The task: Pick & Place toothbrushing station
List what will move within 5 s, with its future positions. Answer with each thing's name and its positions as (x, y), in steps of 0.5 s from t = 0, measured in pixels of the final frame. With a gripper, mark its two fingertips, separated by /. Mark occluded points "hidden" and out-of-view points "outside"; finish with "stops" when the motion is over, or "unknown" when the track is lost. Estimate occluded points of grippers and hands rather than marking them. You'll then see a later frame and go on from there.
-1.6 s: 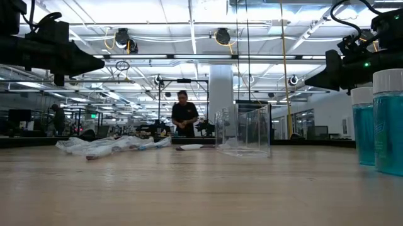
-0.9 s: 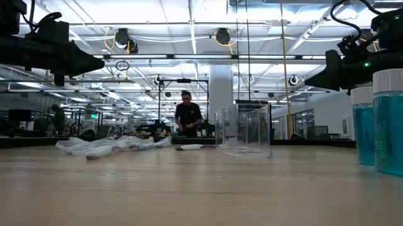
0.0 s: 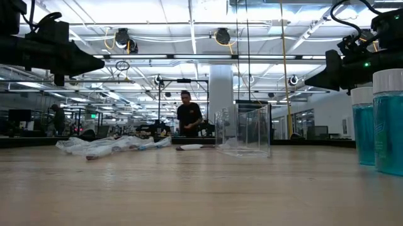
robot's right gripper: (308, 88)/(308, 88) (308, 85)/(308, 85) (304, 86)/(304, 86) (309, 24)/(308, 25) outside outside/(385, 17) outside outside outside outside outside

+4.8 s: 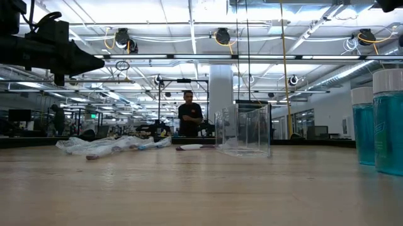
small blue mouthwash bottle: hidden hidden hidden hidden hidden hidden (265, 25) (240, 60) (238, 71) (237, 81) (237, 98)
robot's right gripper: outside outside outside outside outside (400, 7)/(389, 19) (262, 11)/(261, 15) (243, 48)/(242, 50) (243, 69)/(242, 70) (242, 66)/(241, 68) (244, 81)/(242, 83)

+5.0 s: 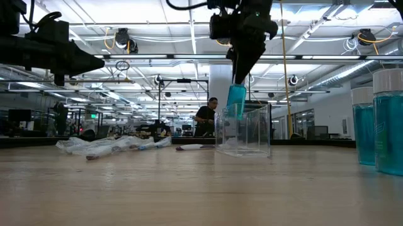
small blue mouthwash bottle: (237, 98) (250, 114) (250, 118) (252, 123) stops
robot's right gripper: (244, 81)/(242, 83) (255, 94)/(253, 96) (252, 94)/(250, 95) (258, 106)/(255, 107) (260, 108)/(255, 109) (262, 65)/(257, 72) (339, 24)/(321, 38) (376, 71)/(349, 76) (373, 93)/(343, 97) (377, 107)/(345, 109) (372, 110)/(348, 111)

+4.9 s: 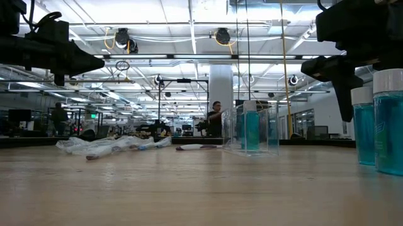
small blue mouthwash bottle: (366, 126) (361, 124) (323, 92) (270, 50) (241, 50) (230, 68) (233, 85) (233, 100) (233, 112) (233, 120) (234, 122)
robot's right gripper: (374, 109)/(347, 111) (365, 108)/(349, 109) (331, 84)/(320, 86) (272, 36)/(267, 39) (245, 43)/(243, 45) (241, 70)/(238, 71) (243, 81)/(240, 82) (239, 93)/(236, 94) (240, 106)/(237, 106) (239, 112)/(237, 112) (238, 111)/(235, 111)

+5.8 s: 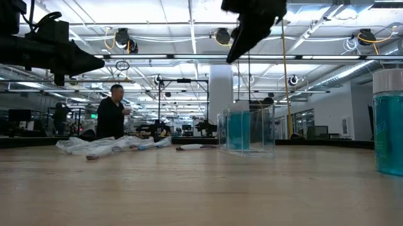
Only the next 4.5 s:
small blue mouthwash bottle: (392, 122) (392, 122) (392, 122) (392, 122) (391, 122) (387, 122) (380, 119) (342, 97) (268, 59) (253, 76)
robot's right gripper: (237, 56)/(234, 60) (271, 0)/(261, 11) outside/(309, 6) outside/(359, 69) outside/(360, 98) (399, 96)/(352, 97) (388, 96)/(360, 97) (342, 74)/(324, 75) (266, 45)/(263, 46) (257, 68)/(254, 68)

